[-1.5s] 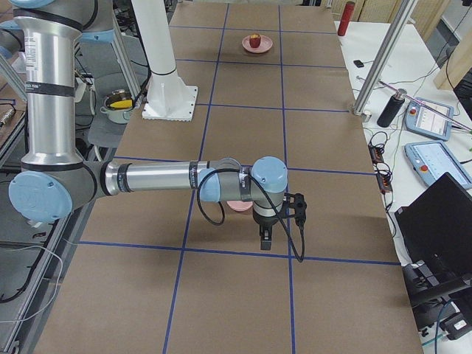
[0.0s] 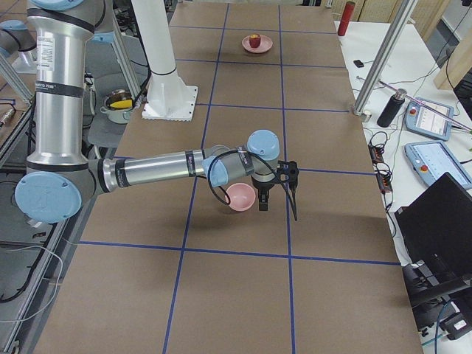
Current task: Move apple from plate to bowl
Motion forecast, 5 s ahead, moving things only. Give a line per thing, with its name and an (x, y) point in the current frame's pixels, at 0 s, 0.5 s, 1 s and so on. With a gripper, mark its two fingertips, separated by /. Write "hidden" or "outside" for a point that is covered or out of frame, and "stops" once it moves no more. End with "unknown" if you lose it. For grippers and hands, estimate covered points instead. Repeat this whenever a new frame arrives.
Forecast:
pink bowl: (240, 197) (240, 197) (240, 197) (240, 197) (250, 162) (260, 126) (267, 97) (265, 98) (262, 100) stops
robot's right gripper: (264, 184)/(264, 207) (247, 191)/(248, 212) (241, 202)/(242, 219) (242, 206)/(242, 208) (256, 170)/(256, 171) (268, 124)/(268, 124) (263, 104)/(263, 104) (258, 105)/(258, 106) (259, 104)/(258, 108) (277, 92)/(273, 106) (298, 118)/(298, 134)

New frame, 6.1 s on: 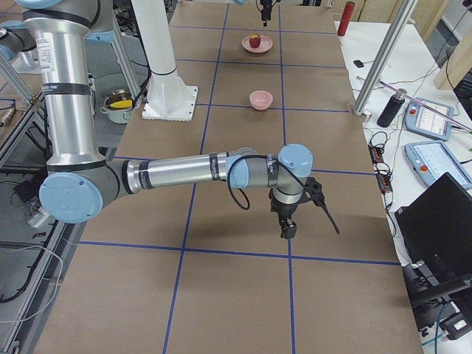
red and yellow apple: (254, 41) (254, 41) (254, 41) (254, 41) (254, 41) (261, 45) (268, 49) (266, 66) (263, 85) (262, 93) (261, 97)
robot's left gripper: (269, 22)/(265, 28) (264, 32)/(260, 38) (259, 36)/(255, 42) (256, 40)/(251, 46) (255, 41)/(251, 47) (260, 39)/(256, 45) (266, 49)/(265, 55) (262, 71)/(261, 79) (260, 87)/(260, 95) (258, 93)/(258, 102) (259, 94)/(259, 104)
robot's right gripper: (274, 212)/(284, 235) (271, 215)/(280, 239) (270, 216)/(279, 240) (270, 216)/(279, 240) (270, 216)/(279, 240) (270, 216)/(279, 240) (269, 217)/(277, 241) stops

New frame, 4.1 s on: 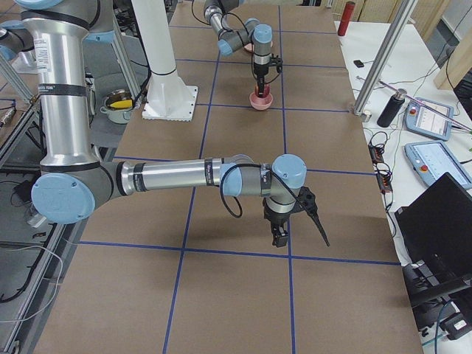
robot's left gripper: (259, 89)/(259, 98) (259, 94)/(259, 103) (260, 94)/(260, 104) (262, 87)/(262, 97) (270, 62)/(267, 71) (282, 27)/(277, 35) outside/(268, 3) outside stops
robot's right gripper: (267, 218)/(275, 243) (267, 218)/(275, 242) (267, 218)/(275, 242) (267, 217)/(274, 241) (262, 222)/(269, 247) (261, 228)/(264, 254) (260, 228)/(263, 255) (260, 227)/(263, 254) stops

